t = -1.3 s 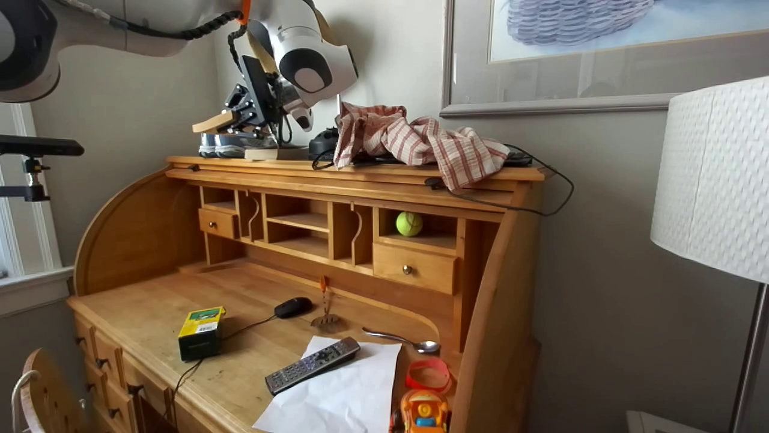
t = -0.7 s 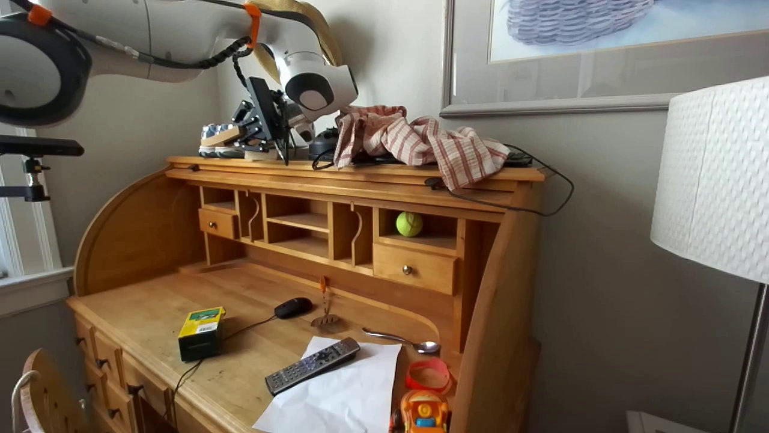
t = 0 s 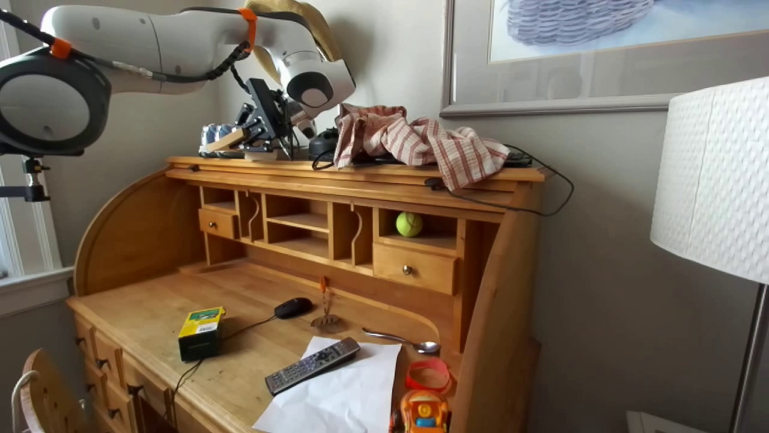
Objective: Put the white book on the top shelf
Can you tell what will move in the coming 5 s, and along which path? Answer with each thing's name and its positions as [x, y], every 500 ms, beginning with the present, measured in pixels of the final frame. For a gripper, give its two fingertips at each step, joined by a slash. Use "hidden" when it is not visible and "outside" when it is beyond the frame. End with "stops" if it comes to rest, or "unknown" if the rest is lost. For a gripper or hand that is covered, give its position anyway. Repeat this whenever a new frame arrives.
white book with tan page edges: [236, 140] [237, 139] [254, 135] [258, 134] [264, 136] [268, 137] stops
gripper: [232, 151]/[229, 144] [233, 151]/[230, 144] [249, 146]/[246, 140] [249, 145]/[246, 139] [256, 147]/[253, 142] [256, 148]/[253, 143] [269, 147]/[267, 143] [265, 147]/[262, 142] [265, 153]/[259, 141] [273, 154]/[261, 134] [274, 155]/[263, 136]

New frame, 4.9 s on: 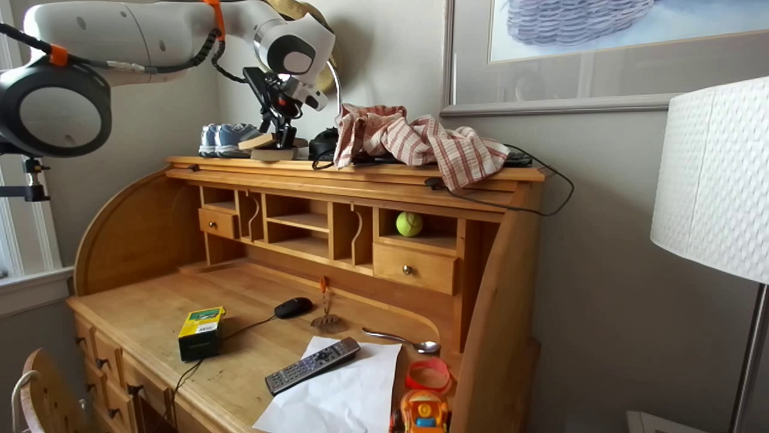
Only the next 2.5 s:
gripper: [275, 155]/[264, 136] [263, 154]/[257, 142] [259, 153]/[254, 143] [265, 147]/[259, 135] [262, 129]/[262, 128] [253, 124]/[249, 119]

